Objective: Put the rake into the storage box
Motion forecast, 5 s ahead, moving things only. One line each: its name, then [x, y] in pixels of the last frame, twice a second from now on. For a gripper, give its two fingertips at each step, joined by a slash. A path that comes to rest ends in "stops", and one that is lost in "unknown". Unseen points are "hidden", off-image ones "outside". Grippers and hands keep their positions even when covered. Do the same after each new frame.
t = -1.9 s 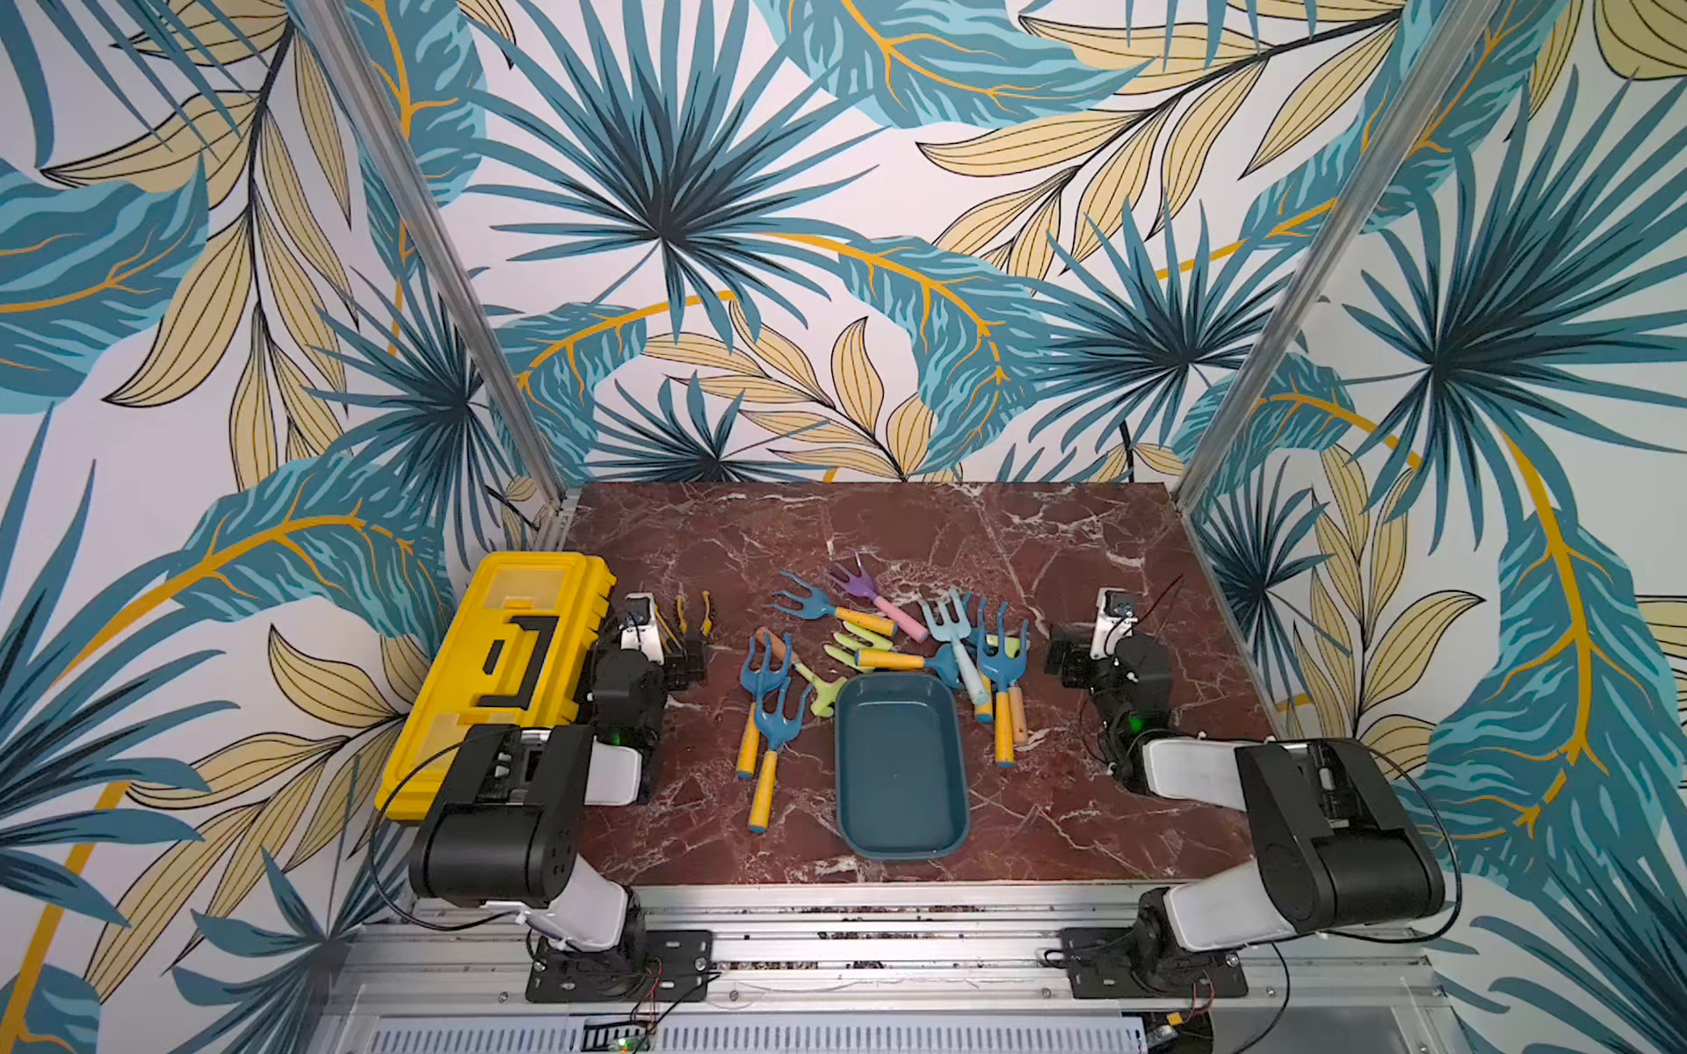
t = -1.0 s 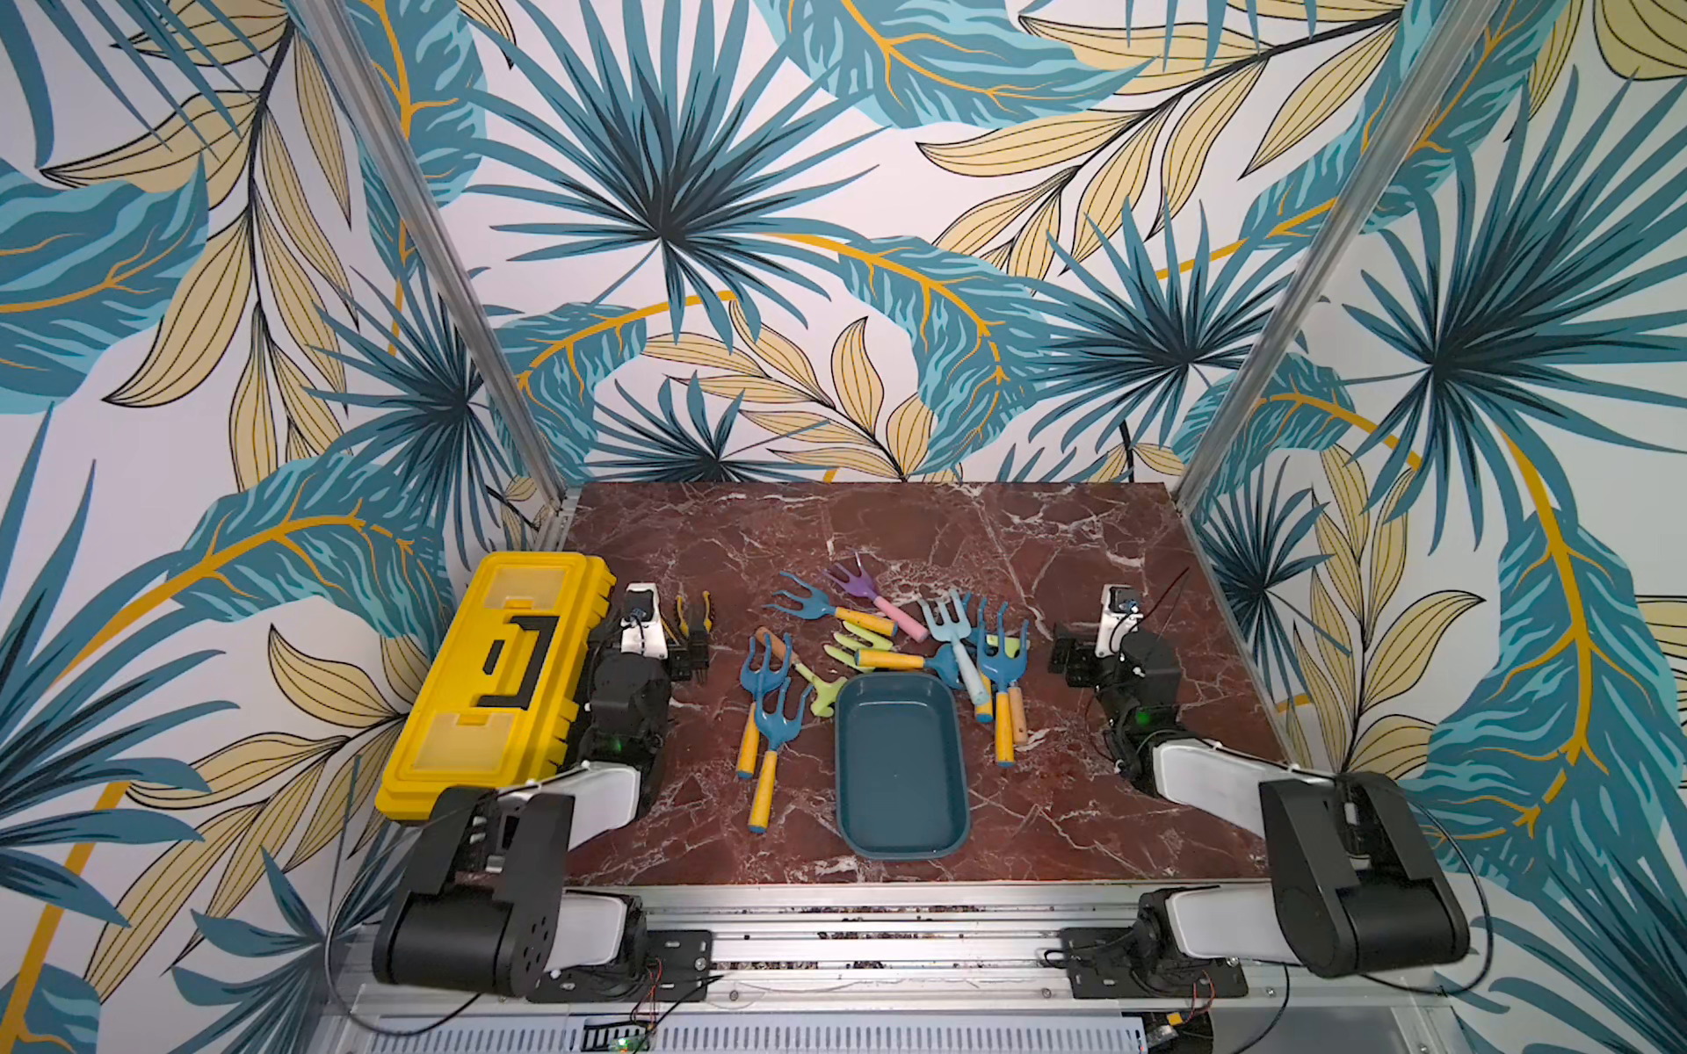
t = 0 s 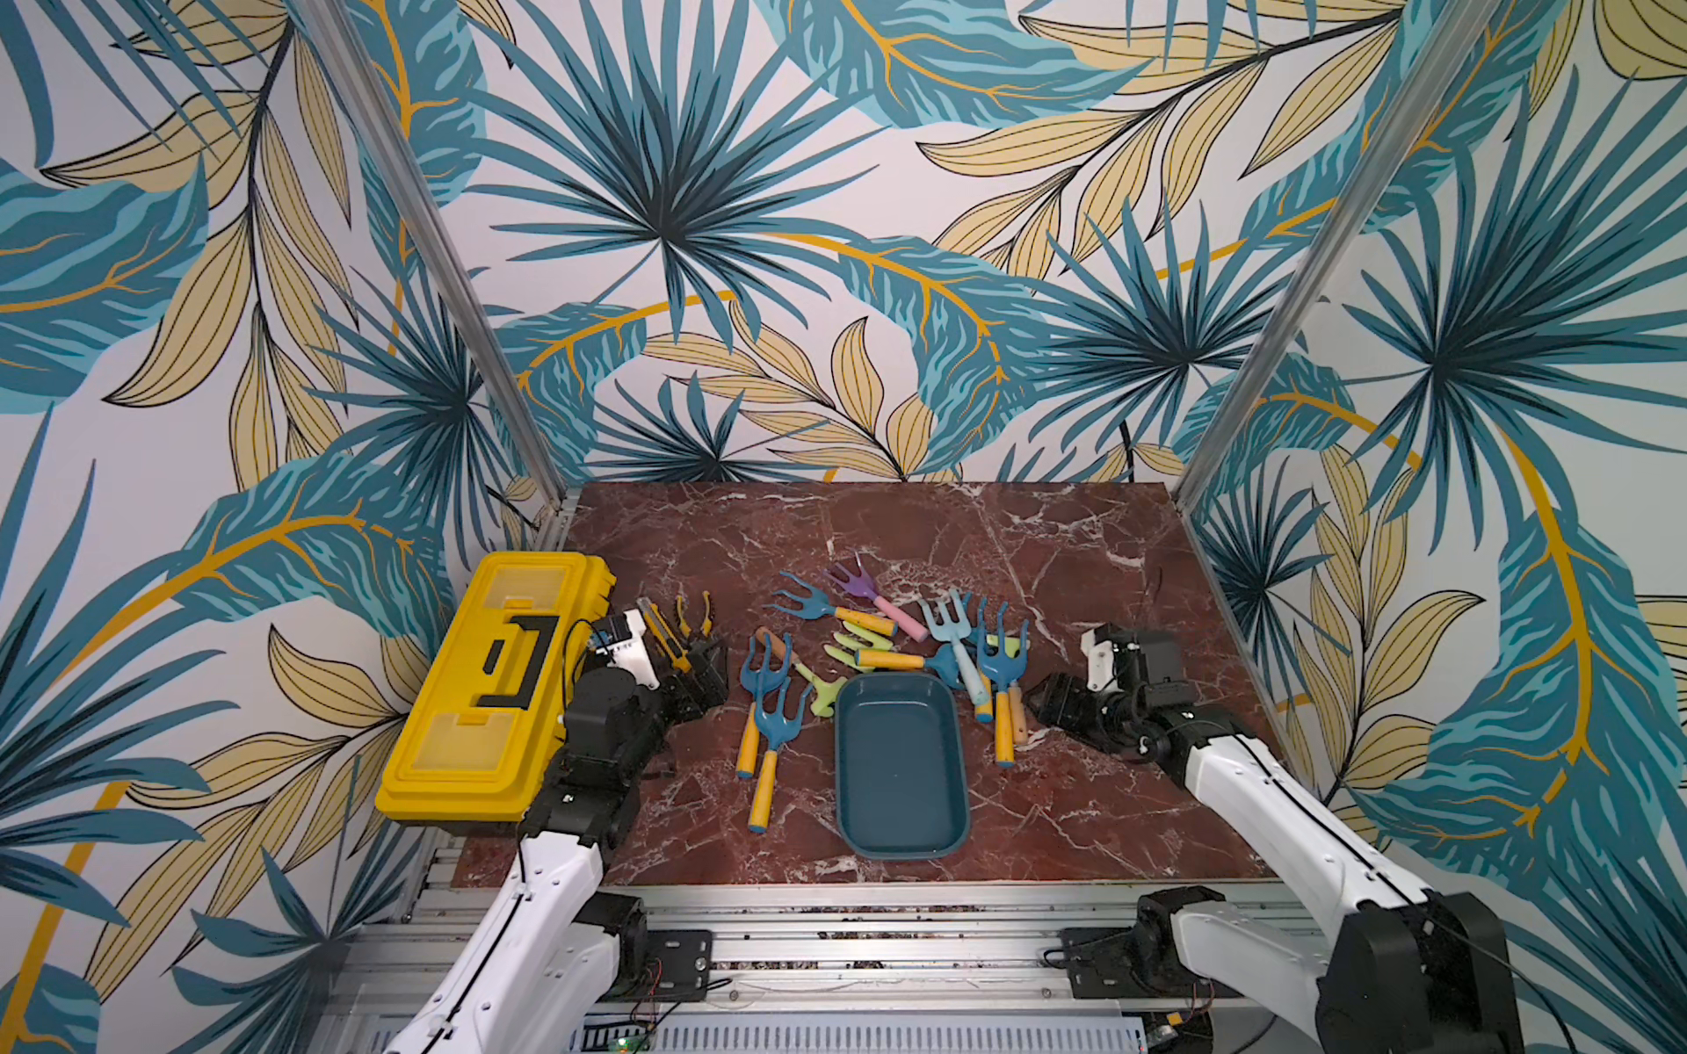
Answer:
blue fork with yellow handle: [1002, 690] [1005, 690] [1013, 688] [1019, 683] [961, 721] [910, 759] [897, 770] stops
left gripper: [722, 656]/[725, 693] [718, 659]/[721, 697] [715, 654]/[718, 694] [710, 651]/[715, 693] [709, 651]/[714, 693] [707, 658]/[712, 698] [717, 670]/[724, 704] [756, 716]/[760, 750] [757, 774]/[793, 781] [762, 783]/[788, 785] [772, 771]/[793, 772]
right gripper: [1039, 685]/[1033, 714] [1006, 708]/[1010, 729] [1005, 722]/[1023, 728] [1009, 727]/[1030, 727] [959, 771]/[980, 771] [908, 796]/[932, 796] [894, 793]/[923, 797] [932, 745]/[944, 772] [976, 726]/[979, 766] [990, 729]/[992, 771] [1006, 709]/[1009, 746]

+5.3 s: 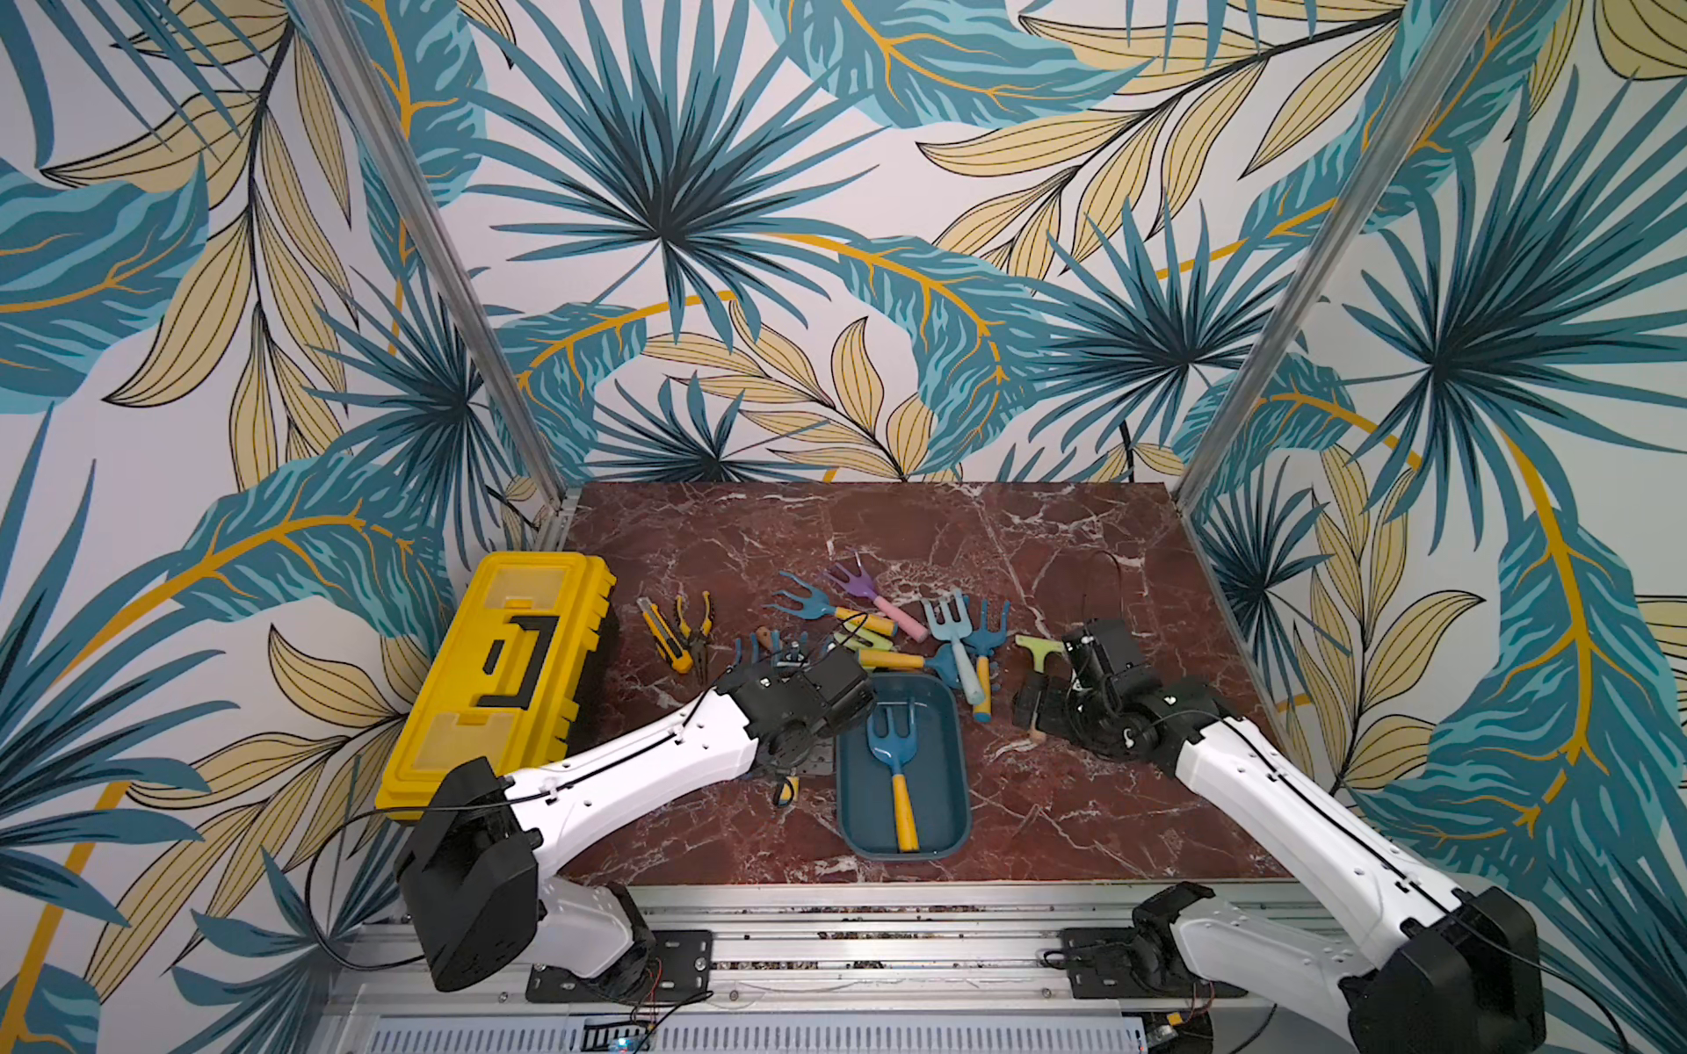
blue fork with yellow handle: [788, 714] [857, 716] [883, 732] [882, 753] [878, 769] stops
green rake with wooden handle: [1039, 682] [1039, 682] [1039, 682] [1039, 682] [1039, 683] [1042, 686] [1038, 685] [988, 718] [931, 762] [914, 778] [912, 780]
left gripper: [778, 762]/[799, 762] [844, 763]/[867, 763] [871, 777]/[895, 777] [872, 796]/[895, 796] [861, 803]/[894, 803] [822, 779]/[881, 776] [745, 758]/[802, 748] [726, 765]/[780, 756] [717, 769]/[767, 762] [721, 759]/[762, 754] [730, 743]/[759, 743]
right gripper: [1017, 693]/[1020, 727] [1035, 658]/[1054, 689] [1029, 653]/[1060, 677] [1025, 661]/[1060, 677] [1027, 667]/[1058, 676] [1031, 671]/[1055, 676] [1027, 673]/[1051, 675] [977, 706]/[1001, 707] [920, 751]/[944, 751] [903, 749]/[931, 756] [902, 735]/[936, 751]

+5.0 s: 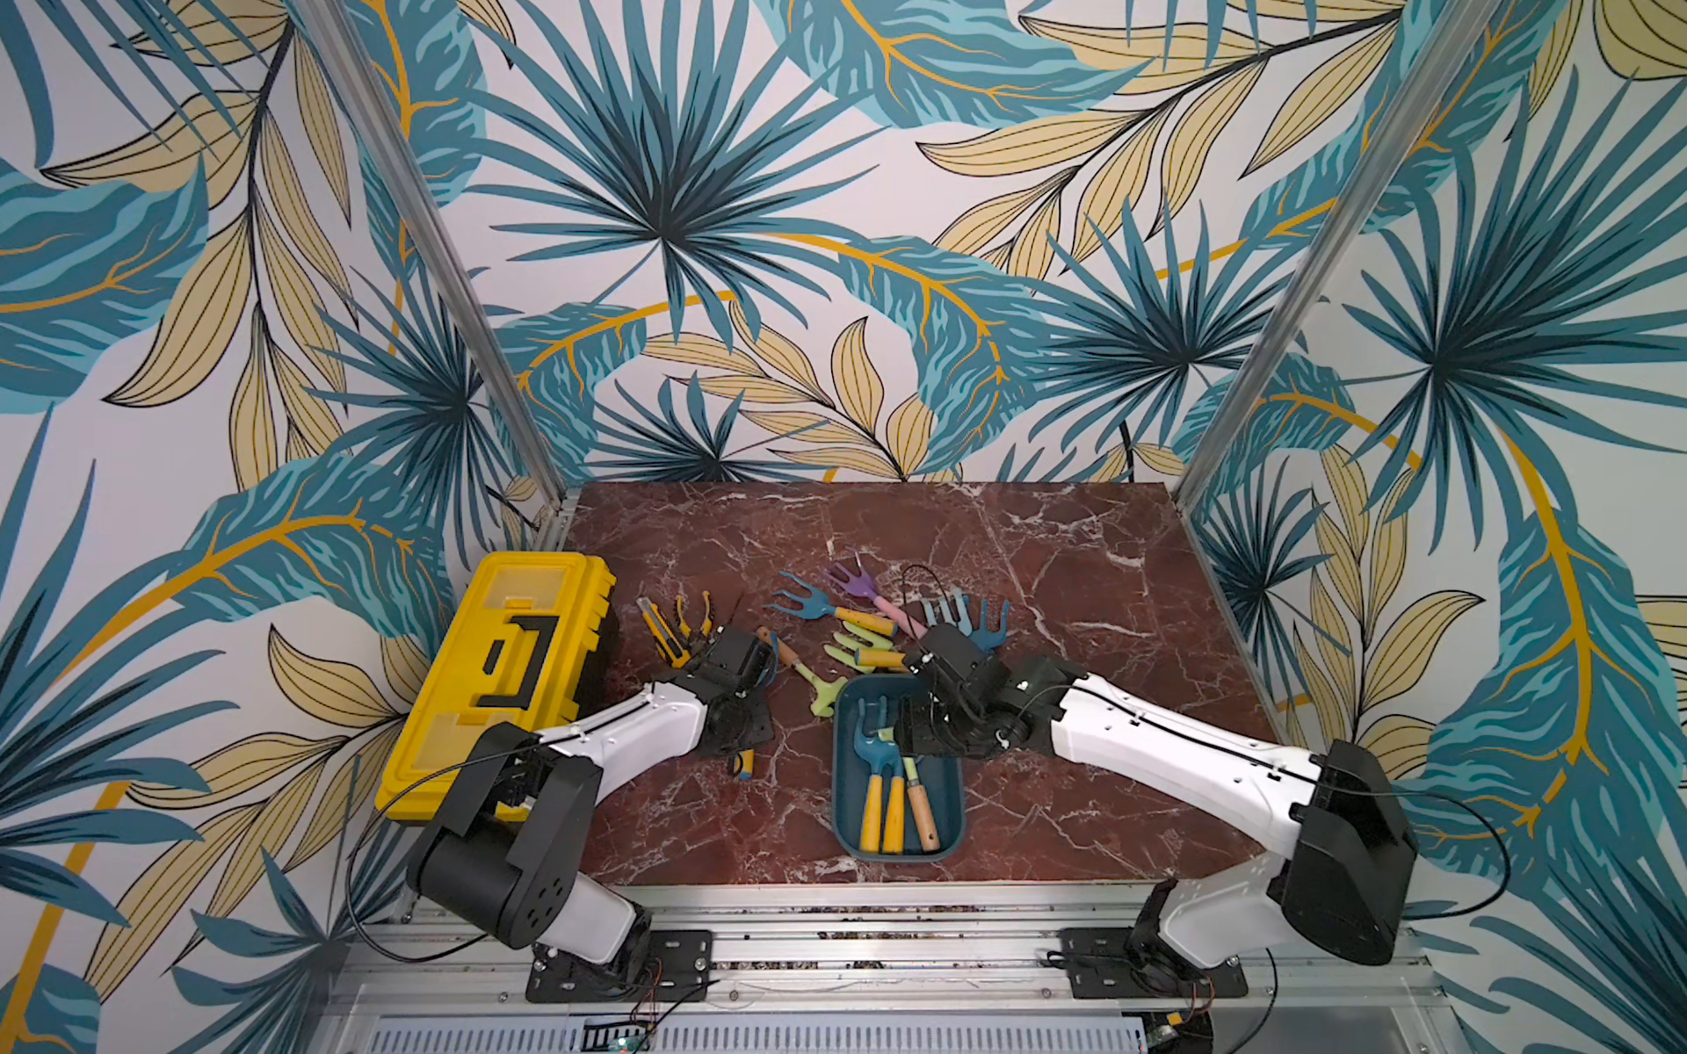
blue fork with yellow handle: [751, 701] [765, 705] [804, 719] [865, 747] [868, 758] stops
light blue garden fork: [957, 646] [957, 646] [957, 646] [957, 646] [957, 646] [957, 646] [958, 646] [962, 644] [967, 655] [937, 730] [914, 760]
left gripper: [730, 743]/[759, 743] [750, 752]/[771, 752] [793, 777]/[817, 777] [854, 804]/[878, 804] [855, 808]/[880, 808] [846, 806]/[890, 803] [802, 786]/[860, 777] [747, 755]/[807, 741] [729, 730]/[784, 714] stops
right gripper: [902, 735]/[936, 751] [946, 679]/[959, 711] [1002, 646]/[1004, 680] [983, 643]/[999, 675] [978, 646]/[999, 675] [964, 637]/[991, 660] [955, 639]/[981, 651] [954, 650]/[977, 650] [958, 667]/[982, 667] [931, 748]/[955, 748] [909, 778]/[933, 778]

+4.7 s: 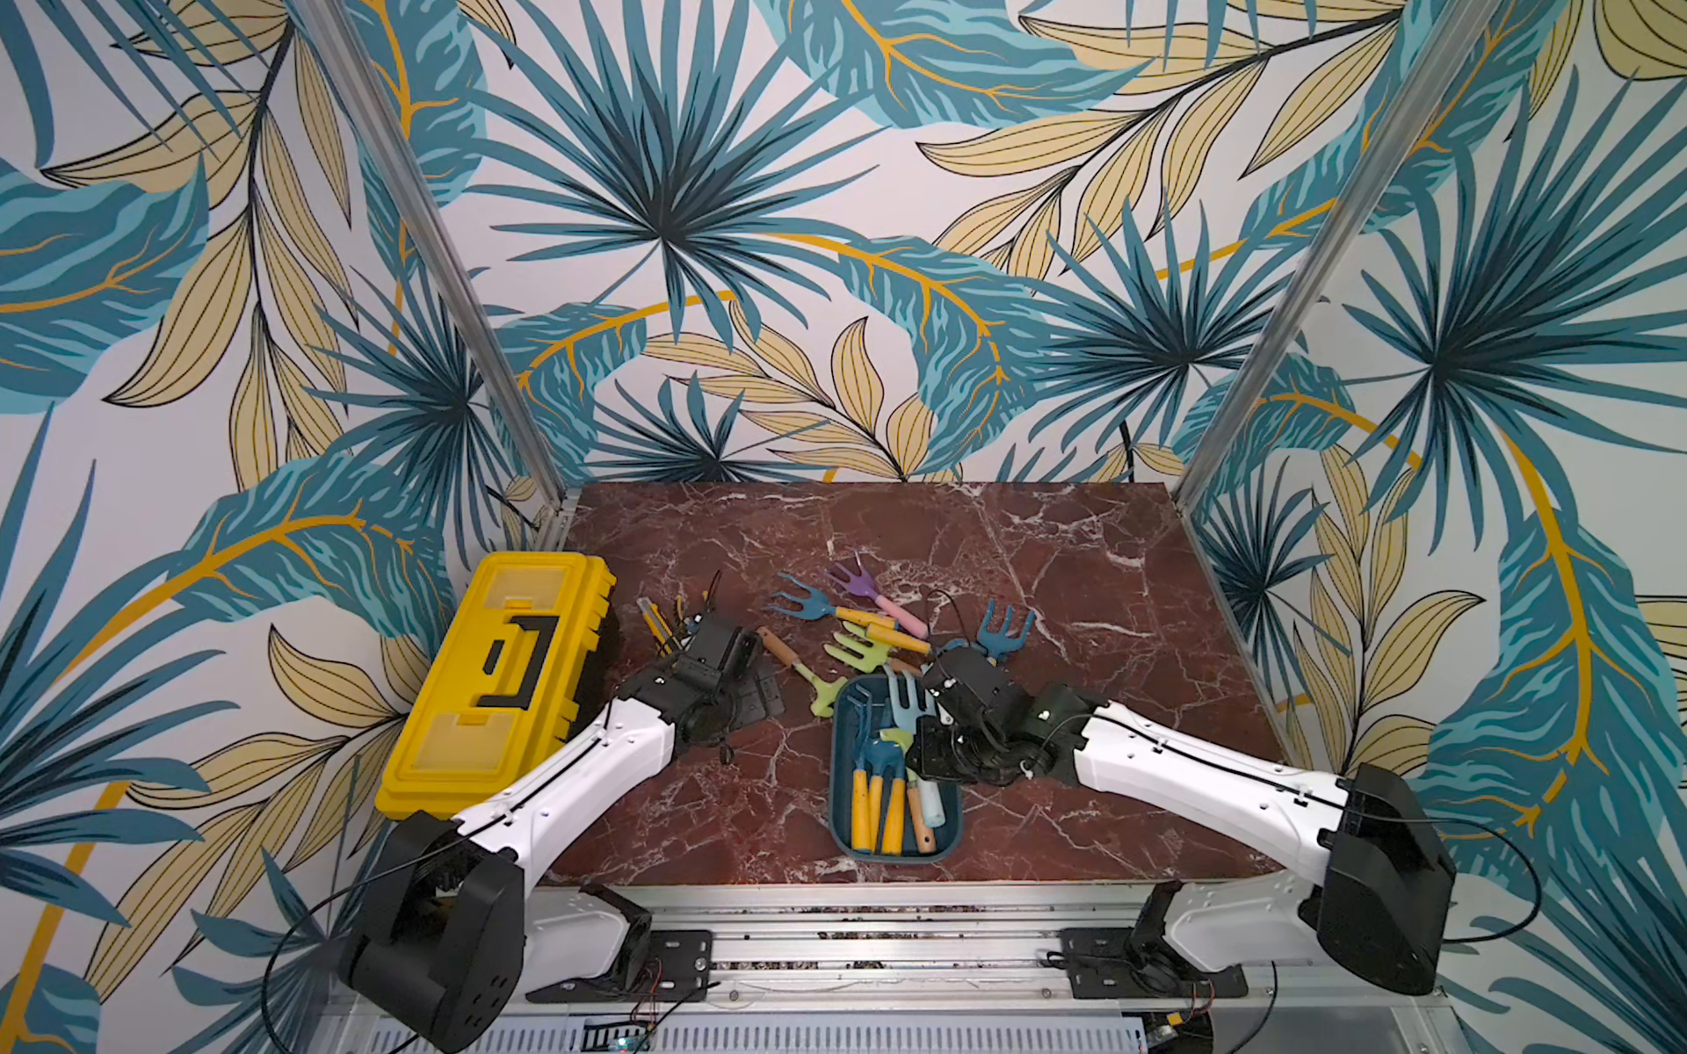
green claw rake with wooden handle: [804, 677] [804, 677] [804, 677] [804, 677] [804, 677] [800, 672] [791, 660] [792, 649] [837, 642] [868, 649] [886, 652]
left gripper: [725, 730]/[780, 714] [720, 725]/[775, 709] [707, 711]/[759, 696] [720, 672]/[768, 654] [745, 662]/[791, 635] [757, 655]/[796, 630] [760, 640]/[789, 622] [775, 620]/[792, 615] [831, 592]/[833, 611] [854, 602]/[855, 625] [852, 606]/[848, 642]
right gripper: [912, 764]/[936, 764] [907, 788]/[931, 788] [902, 772]/[933, 783] [959, 722]/[968, 756] [979, 717]/[984, 756] [980, 718]/[987, 757] [973, 716]/[982, 754] [958, 704]/[970, 741] [909, 658]/[927, 696] [867, 633]/[882, 663] [877, 638]/[891, 659]

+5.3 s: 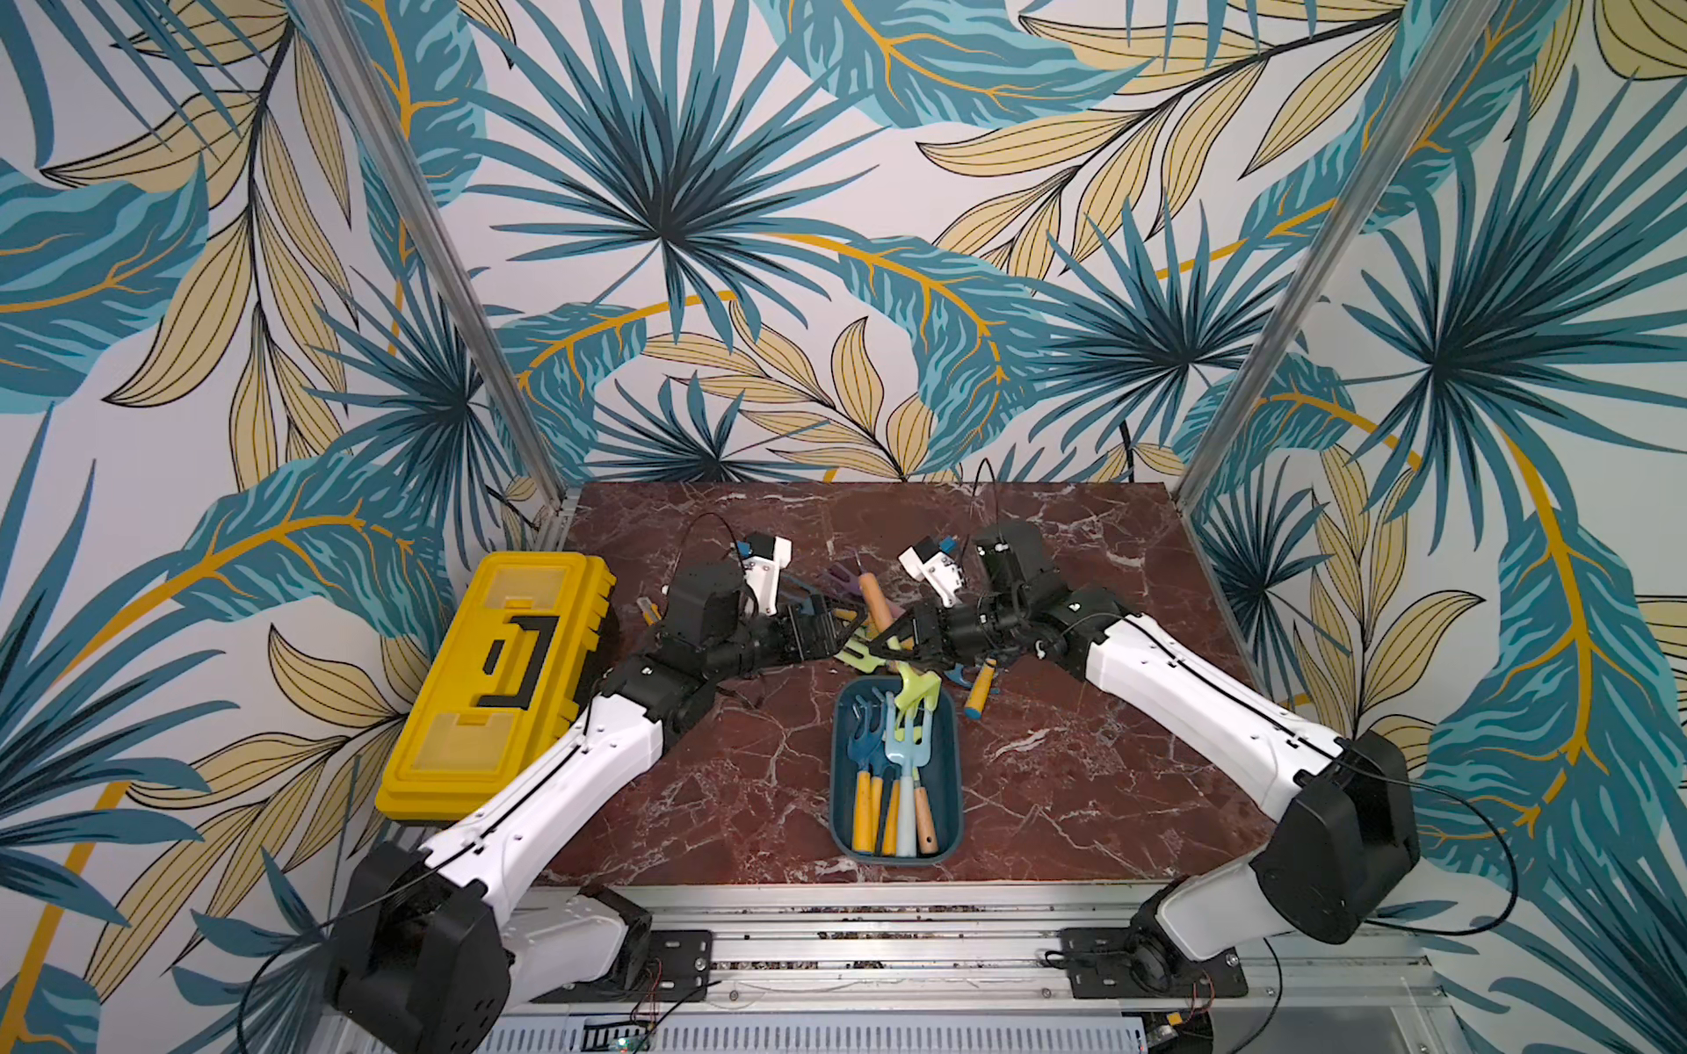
green claw rake with wooden handle: [896, 653] [936, 696] [960, 743] [962, 751] [961, 752] [948, 744] [927, 714] [904, 722] [875, 764] [866, 772] [857, 766]
left gripper: [851, 609]/[843, 651] [827, 657]/[839, 707] [808, 691]/[856, 743] [845, 691]/[894, 735] [887, 709]/[918, 737] [912, 723]/[918, 745] [903, 734]/[914, 751] [885, 769]/[904, 778] [853, 816]/[878, 818] [845, 816]/[882, 816] [834, 787]/[889, 787]
right gripper: [883, 640]/[896, 656] [919, 678]/[931, 694] [942, 719]/[953, 735] [944, 727]/[954, 743] [945, 724]/[959, 747] [953, 695]/[980, 741] [996, 660]/[1017, 705] [1026, 666]/[1038, 694] [1014, 680]/[1029, 708] stops

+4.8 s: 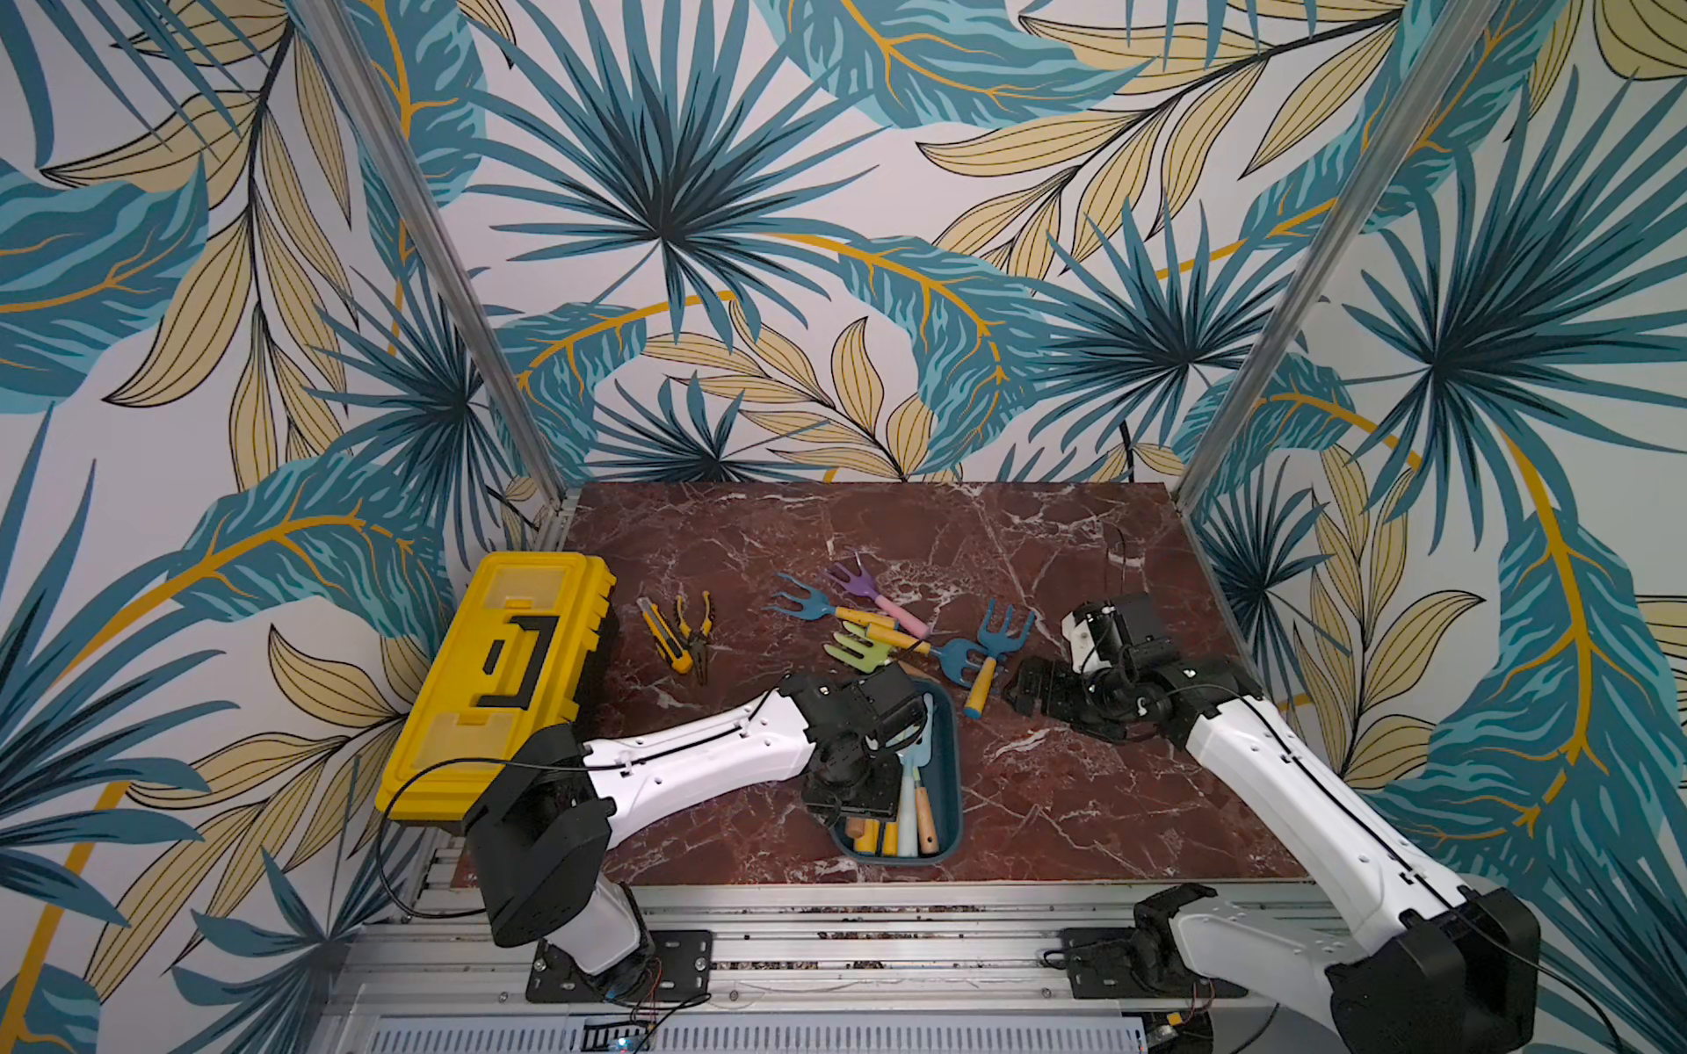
blue fork with yellow handle: [991, 659] [991, 659] [992, 659] [993, 659] [995, 670] [959, 732] [920, 768] stops
left gripper: [833, 809]/[891, 809] [827, 752]/[875, 749] [793, 729]/[828, 723] [807, 697]/[815, 731] [802, 690]/[802, 735] [787, 697]/[788, 742] [784, 702]/[786, 750] [790, 691]/[793, 734] [813, 684]/[815, 726] [819, 681]/[820, 723] [813, 666]/[815, 706]
right gripper: [1004, 682]/[1020, 711] [1001, 661]/[1018, 690] [985, 643]/[1018, 666] [981, 654]/[1007, 662] [983, 669]/[1006, 674] [949, 737]/[971, 739] [909, 773]/[933, 771] [928, 712]/[945, 743] [902, 771]/[933, 775] [892, 796]/[927, 797] [917, 712]/[938, 733]

